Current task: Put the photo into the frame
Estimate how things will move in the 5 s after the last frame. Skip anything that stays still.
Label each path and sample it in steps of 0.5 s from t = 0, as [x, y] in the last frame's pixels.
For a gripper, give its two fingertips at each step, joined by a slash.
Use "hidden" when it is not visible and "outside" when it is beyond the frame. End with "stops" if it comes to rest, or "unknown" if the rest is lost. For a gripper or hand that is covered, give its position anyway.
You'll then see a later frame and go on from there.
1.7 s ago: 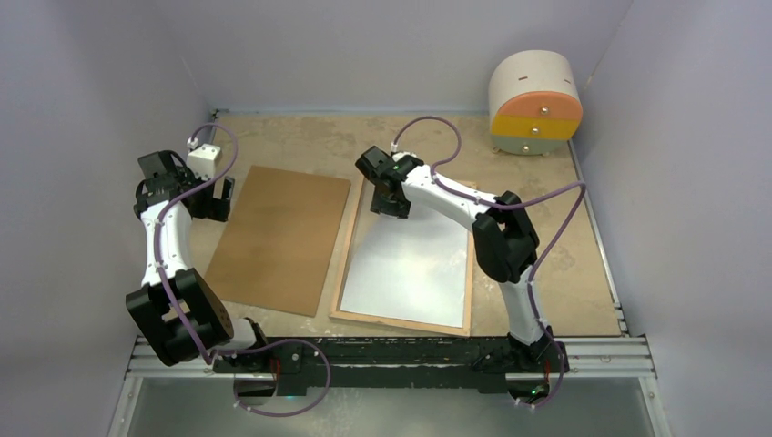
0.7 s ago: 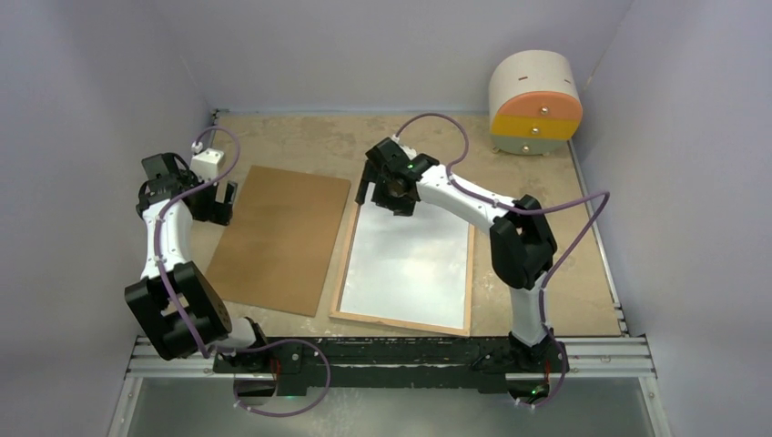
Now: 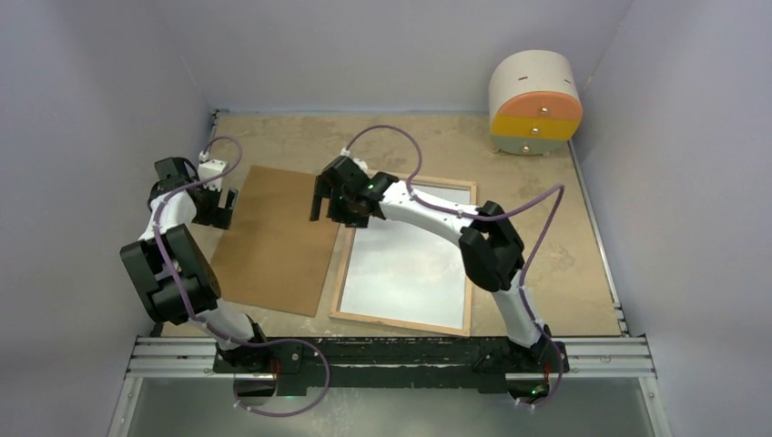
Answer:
brown backing board: [280, 238] [280, 238] [279, 238] [273, 238] [263, 228] [278, 228] [289, 225] [312, 186] [313, 167] [300, 174] [307, 176]
robot's left gripper: [197, 216]/[228, 223] [197, 223]/[219, 226] [196, 220]/[216, 223] [207, 214]/[223, 218] [219, 213]/[228, 217] [234, 215]/[241, 219] [239, 220]/[260, 230] [252, 175]/[267, 213] [268, 194]/[273, 236] [267, 196]/[268, 202] [263, 185]/[264, 187]
robot's right gripper: [314, 216]/[347, 222] [308, 233]/[339, 240] [310, 231]/[341, 240] [298, 230]/[327, 242] [292, 213]/[317, 229] [281, 193]/[302, 210] [314, 211]/[319, 214] [332, 171]/[332, 171] [337, 157]/[337, 157] [324, 164]/[324, 164] [340, 174]/[363, 183]

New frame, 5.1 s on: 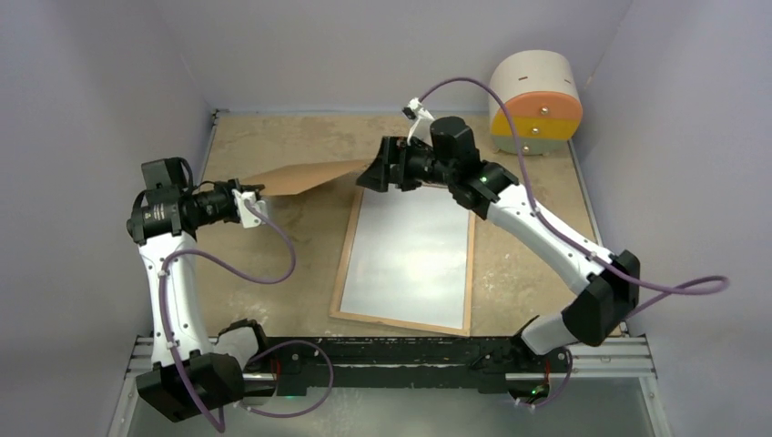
brown backing board: [310, 176] [309, 192] [306, 194] [278, 171] [312, 158] [349, 171] [395, 203] [417, 226] [419, 234] [414, 238] [411, 242]
robot's left gripper: [265, 186]/[265, 188] [272, 197]/[272, 199] [272, 198]/[272, 201] [257, 151]/[272, 190] [201, 92]/[243, 119] [191, 98]/[236, 117] [229, 151]/[262, 167] [280, 185]/[304, 204] [297, 197]/[318, 217] stops
robot's right gripper: [358, 182]/[381, 178] [361, 200]/[370, 169] [334, 220]/[335, 196] [329, 182]/[329, 182] [337, 149]/[337, 149] [381, 143]/[381, 143] [444, 173]/[444, 173] [465, 201]/[465, 201] [463, 206]/[463, 206] [457, 209]/[457, 209] [453, 214]/[453, 214]

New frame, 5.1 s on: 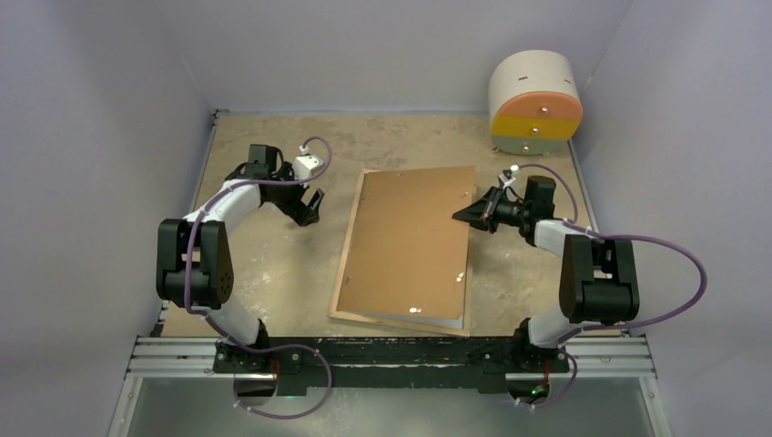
brown backing board: [410, 243] [410, 244] [399, 246] [390, 247] [378, 238] [375, 234] stops
wooden picture frame: [410, 250] [409, 250] [401, 252] [390, 251] [379, 244] [379, 244] [375, 245] stops
robot's left gripper: [297, 198]/[318, 218] [298, 200]/[319, 220] [302, 205]/[323, 226] [304, 212]/[324, 234] [292, 205]/[313, 226] [291, 202]/[313, 222] [291, 203]/[313, 222] [294, 204]/[315, 222] [282, 200]/[304, 215] [268, 173]/[292, 187] [285, 166]/[309, 183]
robot's right gripper: [453, 216]/[453, 216] [452, 217]/[452, 217] [442, 218]/[442, 218] [429, 218]/[430, 219] [416, 208]/[418, 210] [411, 202]/[412, 202] stops

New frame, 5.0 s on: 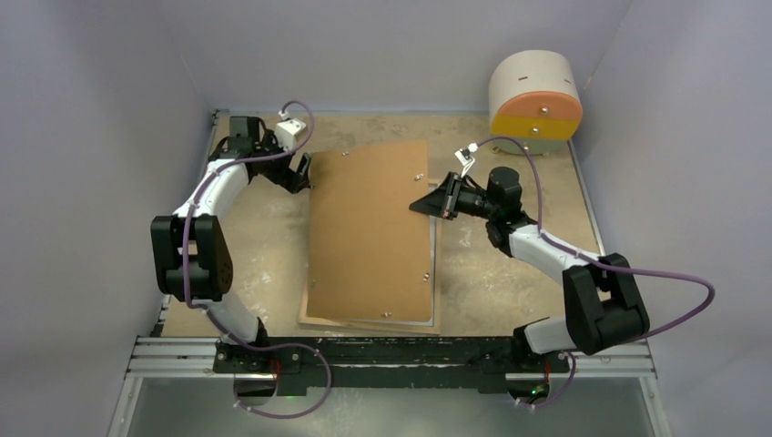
brown backing board: [369, 234] [372, 235] [371, 236] [371, 237] [373, 240] [377, 248] stops
robot's left gripper: [285, 166]/[309, 182] [292, 170]/[314, 190] [294, 184]/[313, 206] [279, 167]/[304, 186] [299, 182]/[319, 203] [288, 206]/[308, 228] [288, 223]/[306, 244] [291, 220]/[308, 241] stops
robot's right gripper: [410, 206]/[410, 206] [411, 208]/[411, 208] [411, 208]/[412, 208] [411, 209]/[411, 209] [412, 212]/[412, 213] [421, 223]/[421, 223] [423, 228]/[423, 228] [419, 223]/[419, 223] [413, 221]/[413, 221] [402, 232]/[413, 237] [395, 235]/[423, 238]

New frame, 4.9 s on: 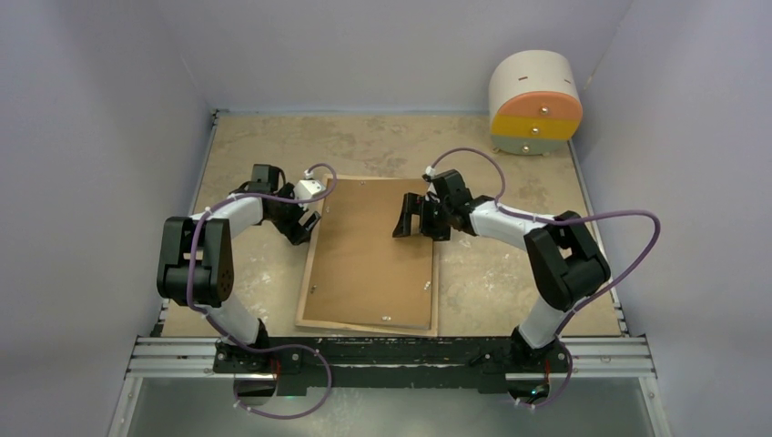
brown backing board: [374, 252] [375, 253] [377, 254] [380, 254] [381, 254] [386, 249] [393, 241] stops
wooden picture frame: [374, 254] [375, 254] [377, 254] [380, 254] [381, 254] [386, 249] [393, 241] stops
robot's left gripper: [293, 218]/[310, 238] [293, 218]/[310, 238] [290, 222]/[307, 241] [303, 225]/[315, 239] [303, 246]/[307, 252] [317, 251]/[320, 257] [325, 231]/[329, 235] [318, 234]/[327, 243] [323, 238]/[328, 243] stops
robot's right gripper: [394, 234]/[421, 238] [405, 236]/[435, 236] [402, 230]/[431, 232] [416, 213]/[431, 219] [428, 236]/[455, 247] [424, 234]/[449, 248] [433, 222]/[458, 236] [380, 251]/[398, 254] [342, 281]/[355, 280] [334, 285]/[343, 285] [334, 284]/[341, 284]

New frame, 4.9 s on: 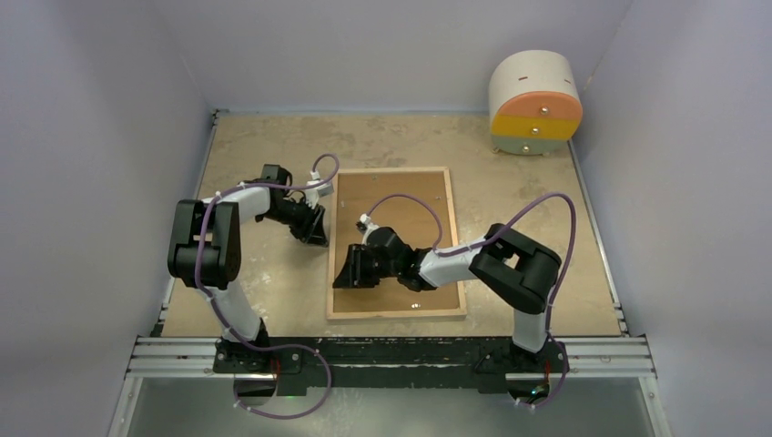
robot's left gripper: [324, 239]/[328, 243] [324, 239]/[328, 243] [324, 240]/[328, 244] [324, 241]/[328, 245] [322, 241]/[326, 245] [325, 217]/[330, 220] [331, 219]/[333, 221] stops
robot's right gripper: [334, 284]/[342, 285] [334, 283]/[339, 283] [330, 280]/[335, 280] [330, 277]/[335, 277] [334, 268]/[342, 269] [348, 204]/[357, 206] [344, 203]/[352, 205] [340, 201]/[347, 202] [336, 203]/[342, 204] stops

